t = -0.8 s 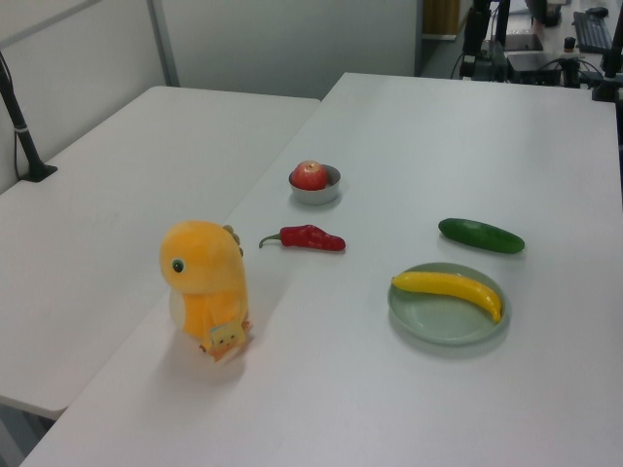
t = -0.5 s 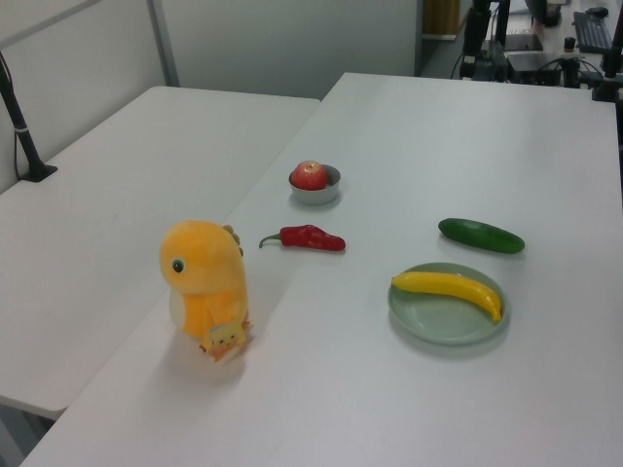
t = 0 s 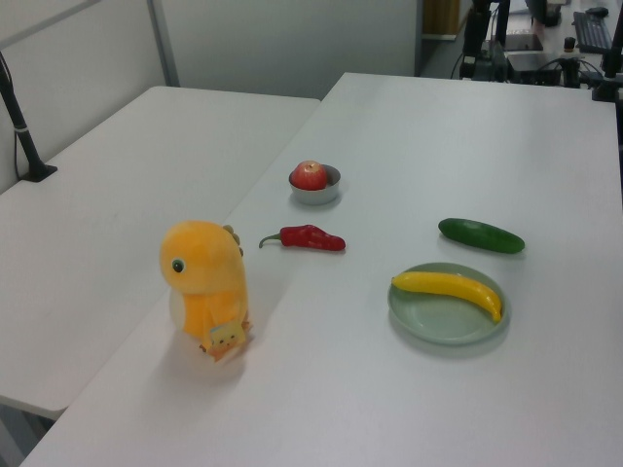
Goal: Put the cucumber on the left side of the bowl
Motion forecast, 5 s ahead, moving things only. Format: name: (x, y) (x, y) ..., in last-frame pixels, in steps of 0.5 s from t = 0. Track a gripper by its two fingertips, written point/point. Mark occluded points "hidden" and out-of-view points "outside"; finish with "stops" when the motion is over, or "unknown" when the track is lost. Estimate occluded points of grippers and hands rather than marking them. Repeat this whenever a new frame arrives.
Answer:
green cucumber: (481, 235) (481, 235) (481, 235) (481, 235) (481, 235) (481, 235) (479, 232) (455, 208) (384, 172) (336, 181) (317, 194)
gripper: (470, 62)/(466, 77) (470, 89)/(468, 105) (480, 135)/(481, 154) (501, 171)/(501, 191) (488, 203)/(487, 225) (483, 216)/(481, 239) (481, 226)/(479, 239) (457, 202)/(454, 213) (389, 160)/(384, 170) (340, 178)/(334, 190) (318, 192)/(313, 204)

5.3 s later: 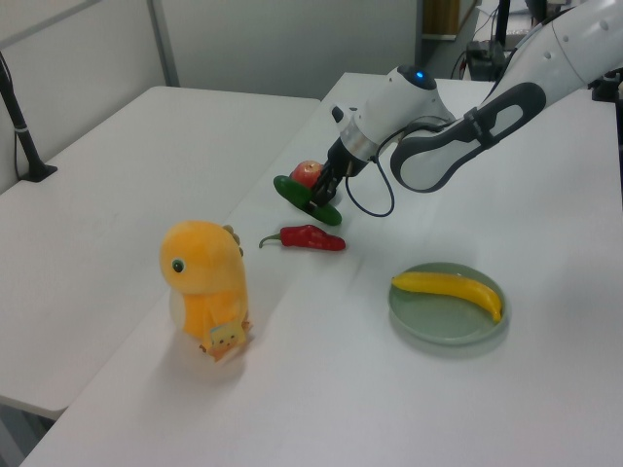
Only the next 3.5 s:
green cucumber: (308, 200) (304, 198) (305, 191) (302, 208) (302, 214) stops
gripper: (312, 195)/(307, 208) (309, 192)/(304, 205) (310, 185)/(305, 198) (311, 177)/(303, 197) (309, 137)/(298, 160) (345, 102)/(332, 122) (417, 77)/(402, 95) (490, 59)/(474, 73)

